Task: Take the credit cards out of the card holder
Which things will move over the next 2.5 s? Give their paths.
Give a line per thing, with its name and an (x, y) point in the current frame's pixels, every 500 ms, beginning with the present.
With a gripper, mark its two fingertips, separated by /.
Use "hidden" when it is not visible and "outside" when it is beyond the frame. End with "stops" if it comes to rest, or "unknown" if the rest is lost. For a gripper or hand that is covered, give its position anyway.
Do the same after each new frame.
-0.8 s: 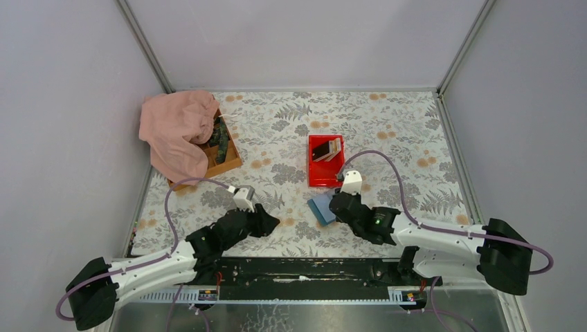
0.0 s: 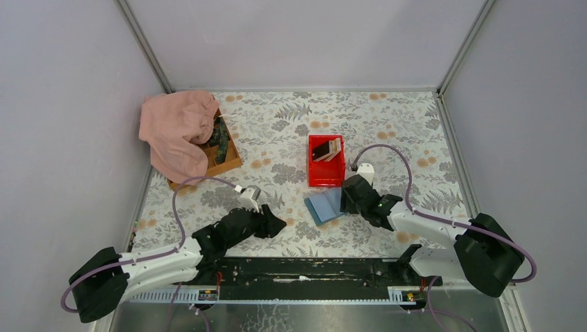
robot's left gripper: (276, 221)/(286, 223) (283, 220)/(290, 222) (306, 212)/(306, 212) (313, 209)/(313, 209) (312, 211)/(312, 211) (297, 208)/(307, 213)
robot's right gripper: (342, 201)/(355, 200) (338, 204)/(352, 204) (342, 204)/(343, 204) (341, 203)/(341, 203) (339, 204)/(339, 204) (335, 200)/(351, 198)

